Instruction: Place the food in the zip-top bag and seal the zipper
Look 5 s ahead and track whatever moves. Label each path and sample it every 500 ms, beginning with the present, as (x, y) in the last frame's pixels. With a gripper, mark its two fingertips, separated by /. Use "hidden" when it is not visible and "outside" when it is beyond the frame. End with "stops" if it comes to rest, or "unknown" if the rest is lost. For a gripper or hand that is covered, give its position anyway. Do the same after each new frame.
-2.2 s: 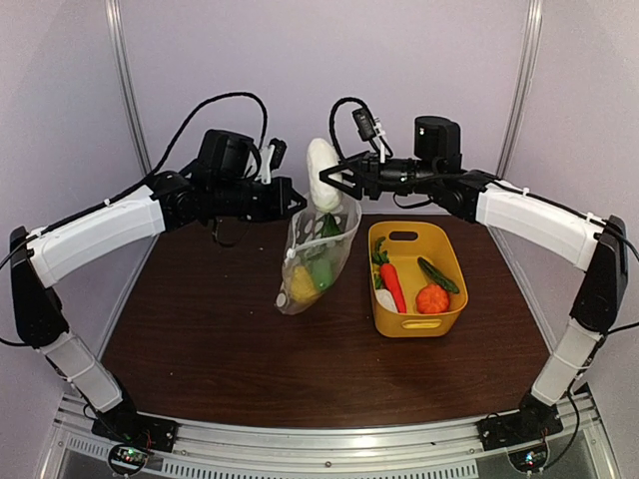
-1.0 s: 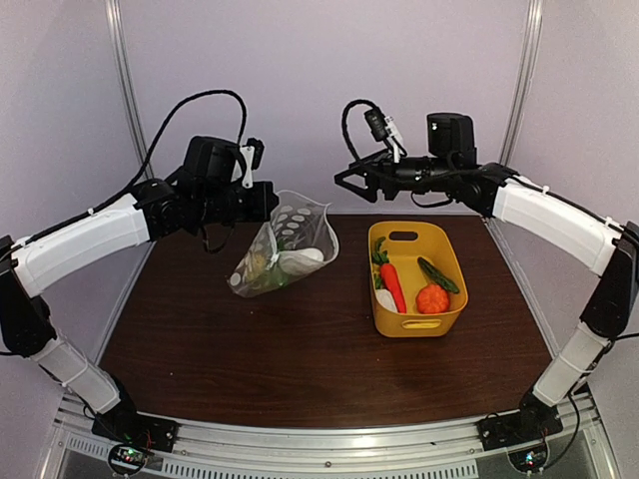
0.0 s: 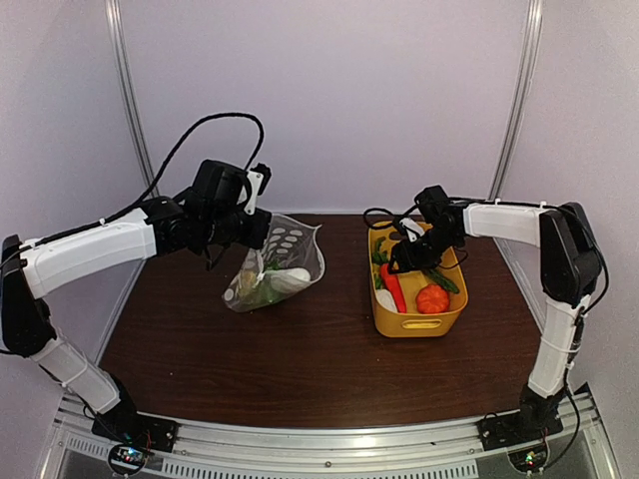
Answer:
clear dotted zip-top bag: (277, 265) (276, 268) (276, 268) (276, 268) (276, 268) (288, 267) (298, 265) (318, 258) (311, 251) (309, 248) (305, 247)
white radish with dark leaves: (287, 279) (286, 281) (286, 281) (286, 281) (286, 281) (298, 282) (307, 283) (330, 276) (326, 266) (321, 261) (319, 262)
orange carrot with green leaves: (390, 280) (390, 280) (390, 280) (390, 280) (398, 255) (403, 211) (357, 171) (334, 153) (321, 182) (322, 197) (323, 201)
yellow toy food: (247, 282) (244, 283) (244, 283) (244, 283) (244, 283) (258, 285) (265, 282) (289, 285) (282, 266) (276, 261) (272, 267)
green toy vegetable: (266, 292) (262, 295) (262, 295) (262, 295) (262, 295) (277, 296) (285, 295) (310, 292) (303, 278) (297, 273) (294, 276)
robot's left gripper: (265, 222)/(265, 222) (268, 227)/(268, 227) (268, 227)/(268, 227) (269, 228)/(269, 228) (269, 228)/(269, 228) (274, 223)/(274, 223) (289, 219)/(289, 219) (306, 212)/(306, 212) (305, 194)/(305, 194) (303, 185)/(303, 185) (300, 188)/(300, 188)
robot's right gripper: (389, 271)/(407, 268) (383, 271)/(402, 271) (380, 272)/(399, 272) (380, 275)/(395, 276) (387, 249)/(400, 250) (391, 202)/(402, 201) (348, 171)/(355, 165) (323, 142)/(330, 138) (309, 172)/(316, 164) (312, 195)/(319, 184) (312, 199)/(320, 186)

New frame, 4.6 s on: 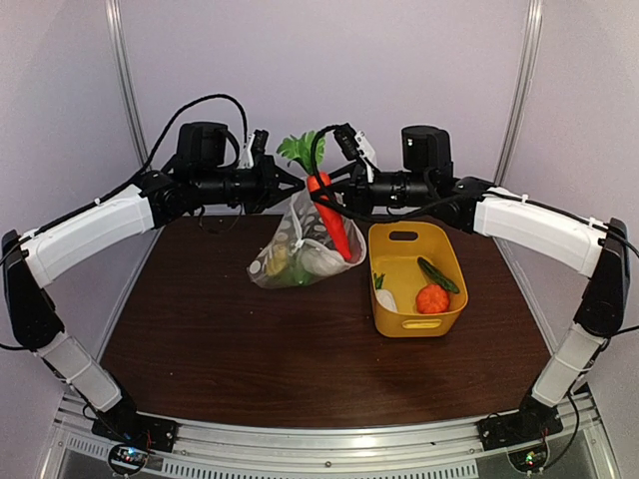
clear dotted zip-top bag: (309, 247) (305, 247) (300, 247) (297, 250) (295, 278) (296, 278) (296, 279) (297, 277) (298, 268) (270, 261) (263, 269)
white radish with dark leaves: (321, 260) (318, 262) (309, 263) (306, 265) (303, 293) (302, 294) (301, 295) (303, 289) (310, 276) (281, 276) (278, 285)
orange carrot with green leaves: (323, 200) (323, 202) (309, 209) (308, 213) (311, 245) (313, 245) (313, 250) (314, 251) (318, 243) (290, 253) (284, 267)
yellow toy food: (276, 260) (271, 268) (269, 259) (266, 262) (266, 286) (268, 288) (268, 290) (273, 295) (282, 293) (240, 282) (232, 285)
green toy vegetable: (297, 272) (294, 277) (288, 273) (285, 275) (285, 301) (287, 303) (287, 306) (293, 306) (306, 298) (262, 287) (253, 291)
robot's left gripper: (303, 185)/(303, 185) (299, 188)/(299, 188) (295, 189)/(295, 189) (291, 191)/(291, 191) (299, 229)/(299, 229) (301, 228)/(301, 228) (301, 231)/(301, 231) (298, 233)/(298, 233) (290, 201)/(290, 201) (259, 198)/(259, 198) (260, 227)/(260, 227)
robot's right gripper: (311, 196)/(318, 185) (311, 200)/(321, 185) (310, 183)/(321, 168) (342, 218)/(347, 191) (354, 289)/(347, 256) (344, 319)/(333, 289) (348, 320)/(339, 298) (336, 294)/(336, 294) (317, 265)/(317, 265) (322, 295)/(317, 263) (326, 244)/(329, 222)

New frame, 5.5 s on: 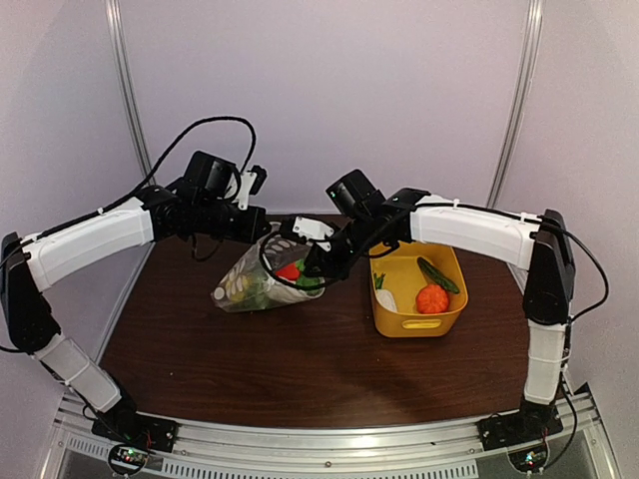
clear dotted zip-top bag: (269, 273) (273, 280) (273, 279) (273, 279) (283, 277) (293, 276) (293, 278) (291, 278) (292, 277) (294, 276) (298, 276)
white radish with dark leaves: (285, 290) (290, 290) (289, 294) (289, 296) (296, 296) (306, 294) (307, 292) (306, 292) (306, 292) (310, 290) (315, 288)
orange carrot with green leaves: (290, 271) (296, 271) (298, 276) (300, 279) (307, 280) (317, 278) (318, 274) (317, 274) (317, 274) (319, 271) (324, 268)
yellow toy food: (238, 288) (240, 296) (238, 293) (240, 290) (252, 290) (263, 292) (258, 294) (252, 294) (253, 293) (257, 295) (261, 300)
green toy vegetable: (258, 296) (263, 302) (259, 299) (260, 300) (273, 301) (284, 303) (281, 302) (276, 301) (276, 300) (280, 301) (286, 303)
robot's left gripper: (269, 229)/(269, 229) (274, 230)/(274, 230) (275, 234)/(275, 234) (280, 240)/(280, 240) (286, 229)/(286, 229) (290, 228)/(290, 228) (291, 229)/(291, 229) (292, 236)/(292, 236) (292, 236)/(292, 236) (294, 231)/(294, 231) (296, 230)/(296, 230)
robot's right gripper: (305, 274)/(307, 265) (304, 281)/(304, 279) (333, 235)/(341, 214) (373, 269)/(382, 251) (337, 275)/(345, 261) (327, 282)/(336, 271) (334, 279)/(339, 275) (334, 274)/(346, 264) (342, 254)/(352, 246) (342, 274)/(351, 267) (335, 281)/(342, 276)

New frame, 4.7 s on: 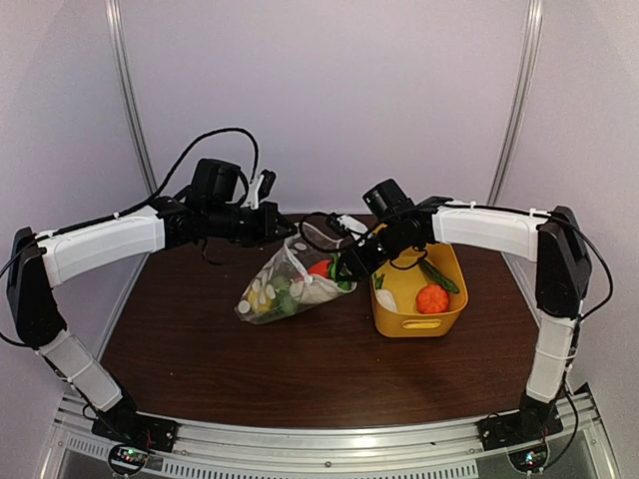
clear dotted zip-top bag: (297, 276) (299, 276) (313, 261) (305, 259) (303, 261) (301, 262) (291, 263) (287, 265) stops
white radish with dark leaves: (313, 289) (316, 287) (316, 278) (302, 293) (290, 296) (279, 298) (276, 299) (268, 298) stops
orange carrot with green leaves: (321, 269) (325, 266) (320, 246) (316, 265) (314, 272) (310, 278) (298, 278) stops
white radish with light green leaves: (385, 298) (385, 298) (385, 298) (385, 298) (385, 298) (385, 298) (385, 298) (385, 298) (388, 293) (397, 272) (398, 275)
yellow toy food: (260, 297) (263, 301) (317, 294) (301, 280) (299, 275) (295, 272) (279, 275) (271, 276) stops
green toy vegetable: (284, 301) (288, 304) (329, 283) (316, 282) (313, 278) (308, 273) (295, 263) (287, 265) stops
robot's left gripper: (295, 230)/(295, 230) (294, 229)/(294, 229) (279, 239)/(298, 235) (283, 231)/(283, 231) (284, 216)/(284, 216) (280, 234)/(280, 234) (276, 232)/(276, 232) stops
robot's right gripper: (335, 277)/(347, 269) (345, 274)/(345, 274) (323, 235)/(325, 234) (324, 247)/(337, 234) (354, 226)/(370, 205) (393, 246)/(409, 231) (382, 282)/(397, 275) (376, 287)/(386, 285) (383, 275)/(383, 275) (386, 251)/(394, 248) (394, 265)/(408, 259)

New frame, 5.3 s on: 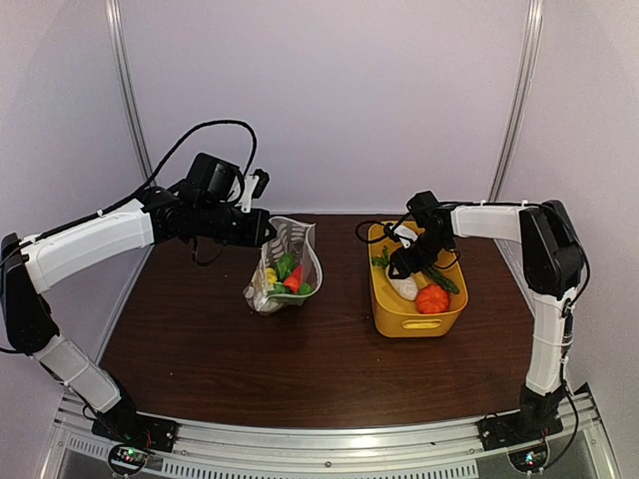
clear dotted zip-top bag: (286, 265) (286, 265) (292, 262) (293, 256) (279, 248) (291, 259) (286, 258) (278, 258) (280, 261) (286, 260) (300, 263)
white radish with dark leaves: (266, 297) (266, 297) (275, 295) (279, 289) (271, 279) (278, 292) (271, 288) (271, 288) (272, 292) (284, 289) (303, 291)
orange carrot with green leaves: (294, 277) (294, 277) (302, 275) (304, 269) (295, 261) (303, 278) (295, 277) (293, 271) (296, 272) (300, 267) (306, 266)
white radish with light green leaves: (398, 277) (400, 269) (395, 205) (344, 231) (330, 257) (321, 268) (317, 276) (311, 277) (312, 268) (314, 260) (316, 243)
yellow toy food: (270, 276) (270, 276) (276, 276) (272, 274) (253, 266) (278, 275) (274, 269) (258, 274) (259, 277) (265, 277) (272, 290)
green toy vegetable: (285, 265) (285, 265) (292, 264) (293, 260) (281, 253) (294, 265) (291, 264) (280, 263) (282, 265) (284, 266) (283, 275)
robot's left gripper: (274, 234)/(274, 234) (274, 233)/(274, 233) (280, 225)/(280, 225) (281, 220)/(281, 220) (278, 205)/(278, 205) (286, 224)/(286, 224) (279, 221)/(279, 221) (275, 223)/(275, 223) (272, 224)/(272, 224) (282, 224)/(282, 224) (290, 230)/(290, 230)
robot's right gripper: (391, 276)/(405, 270) (391, 273)/(403, 267) (394, 200)/(405, 192) (339, 235)/(346, 224) (324, 260)/(333, 255) (313, 267)/(322, 266) (308, 277)/(316, 275) (306, 260)/(314, 256) (305, 267)/(316, 267) (305, 257)/(319, 260) (308, 236)/(324, 235)

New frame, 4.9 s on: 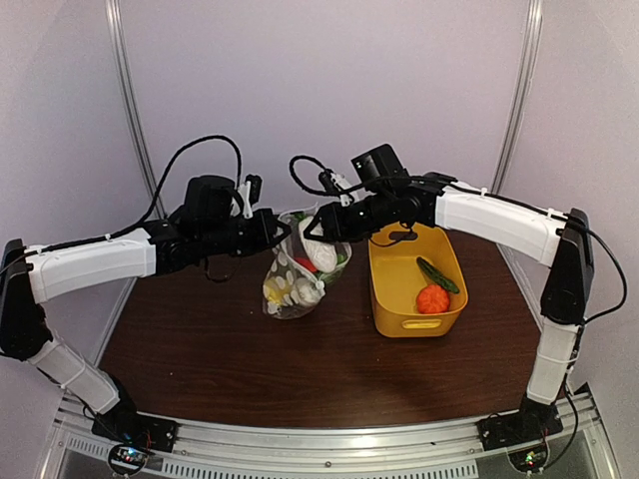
clear dotted zip-top bag: (304, 262) (291, 265) (300, 261) (294, 269) (290, 265) (288, 260) stops
white radish with dark leaves: (305, 291) (297, 288) (313, 284) (302, 293) (294, 292) (280, 290) (272, 293) stops
orange carrot with green leaves: (309, 265) (298, 267) (312, 265) (310, 271) (305, 270) (300, 269) (298, 272) stops
white radish with light green leaves: (316, 242) (315, 244) (306, 239) (279, 267) (277, 268) (277, 261) stops
yellow toy food: (277, 290) (257, 288) (278, 291) (266, 296) (263, 296) (259, 284) (258, 277) stops
green toy vegetable: (289, 276) (268, 271) (284, 272) (282, 283) (279, 282) (278, 275) stops
robot's left gripper: (289, 230)/(289, 230) (292, 227)/(292, 227) (293, 228)/(293, 228) (286, 233)/(286, 233) (276, 232)/(276, 232) (278, 221)/(278, 221) (273, 233)/(273, 233) (268, 230)/(268, 230) stops
robot's right gripper: (307, 235)/(322, 235) (307, 240)/(322, 237) (298, 231)/(313, 231) (292, 241)/(321, 240) (325, 207)/(348, 197) (386, 212)/(409, 186) (404, 254)/(420, 233) (411, 275)/(430, 251) (420, 296)/(435, 273) (423, 309)/(438, 285) (420, 303)/(433, 283)

